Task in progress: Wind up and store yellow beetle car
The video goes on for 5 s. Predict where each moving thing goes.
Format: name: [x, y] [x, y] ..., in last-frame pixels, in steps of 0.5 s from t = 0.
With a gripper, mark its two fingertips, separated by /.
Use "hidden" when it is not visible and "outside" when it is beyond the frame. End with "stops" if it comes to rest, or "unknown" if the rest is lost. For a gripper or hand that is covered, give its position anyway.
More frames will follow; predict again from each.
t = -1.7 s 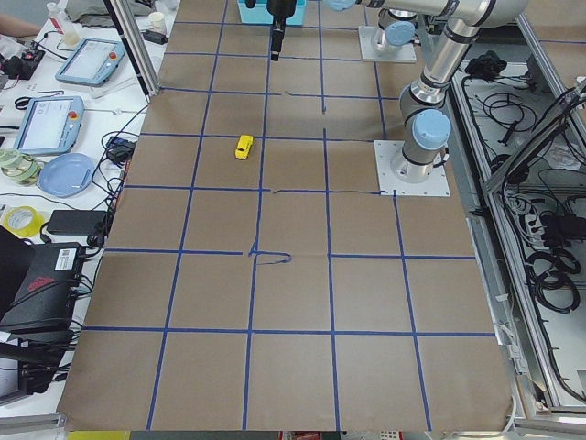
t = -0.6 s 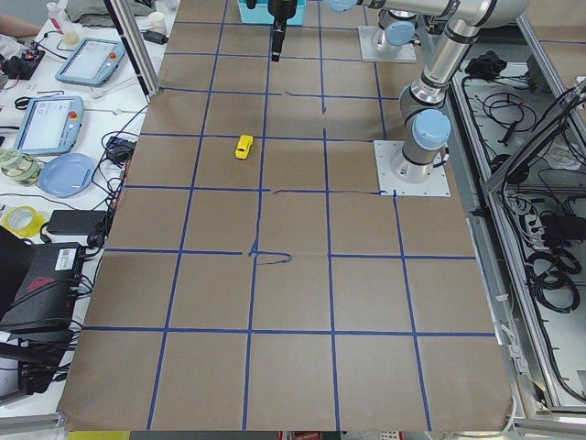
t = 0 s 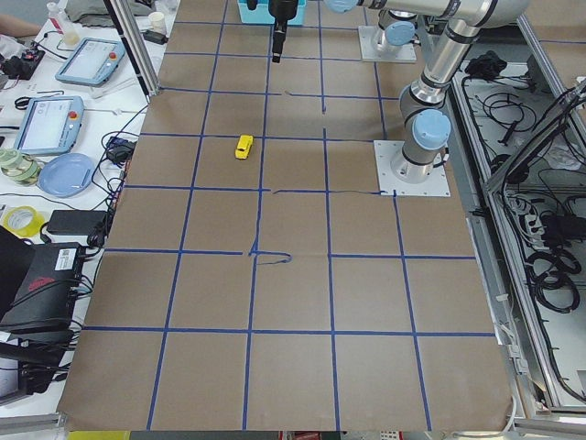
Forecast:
robot's left gripper: [276, 63]/[278, 45] [275, 63]/[278, 44] [274, 62]/[277, 44] [274, 63]/[277, 45] [273, 62]/[276, 44] [273, 62]/[276, 44] [273, 62]/[276, 44] [271, 64]/[275, 45] [266, 65]/[268, 46] [254, 83]/[264, 65] [241, 100]/[259, 86]

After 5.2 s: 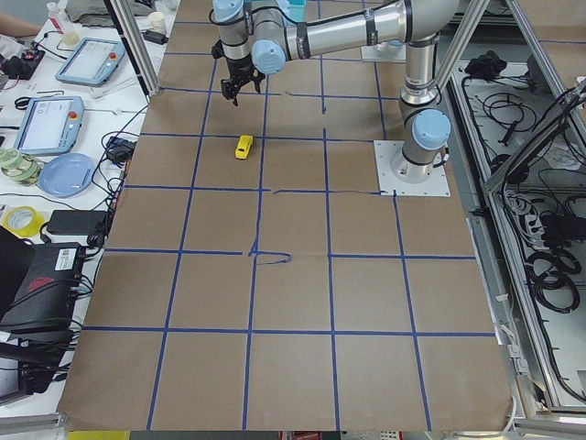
yellow beetle toy car: [244, 147] [244, 147] [244, 147] [244, 147] [244, 147] [244, 147] [244, 148] [243, 156] [242, 165] [242, 174] [243, 165]
robot's left gripper: [237, 105]/[257, 93] [234, 120]/[257, 114] [228, 129]/[251, 131] [231, 139]/[252, 143] [237, 143]/[257, 147] [238, 145]/[256, 148] [240, 146]/[251, 148] [239, 152]/[250, 153] [238, 160]/[249, 161] [238, 173]/[249, 173] [237, 187]/[249, 187]

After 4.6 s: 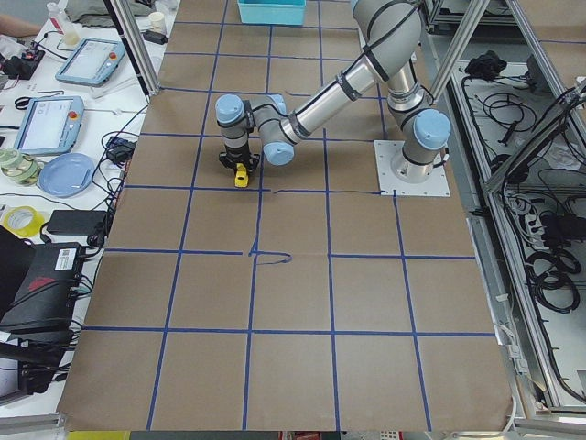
yellow beetle toy car: [242, 175] [243, 163] [245, 152] [251, 87] hidden hidden hidden [252, 31] stops
robot's left gripper: [238, 174]/[249, 175] [236, 188]/[250, 188] [230, 187]/[254, 187] [229, 172]/[254, 171] [233, 139]/[257, 135] [239, 110]/[262, 101] [253, 85]/[272, 70] [267, 61]/[276, 42] [267, 62]/[269, 42] [263, 66]/[265, 47] [267, 66]/[269, 48]
robot's right gripper: outside outside outside outside outside outside outside outside [273, 14]/[272, 2] [268, 24]/[255, 16] [260, 22]/[243, 17]

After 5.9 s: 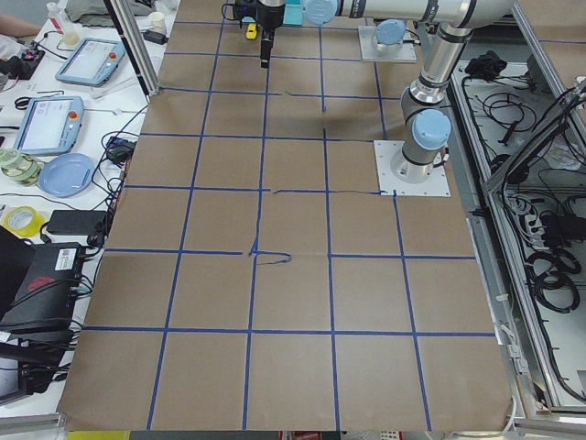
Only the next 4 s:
yellow beetle toy car: [251, 31] [250, 22] [249, 13] hidden hidden hidden hidden hidden hidden
robot's right gripper: [258, 31]/[242, 28] [256, 29]/[247, 28] [256, 11]/[247, 10] outside outside [276, 0]/[267, 0] outside outside outside

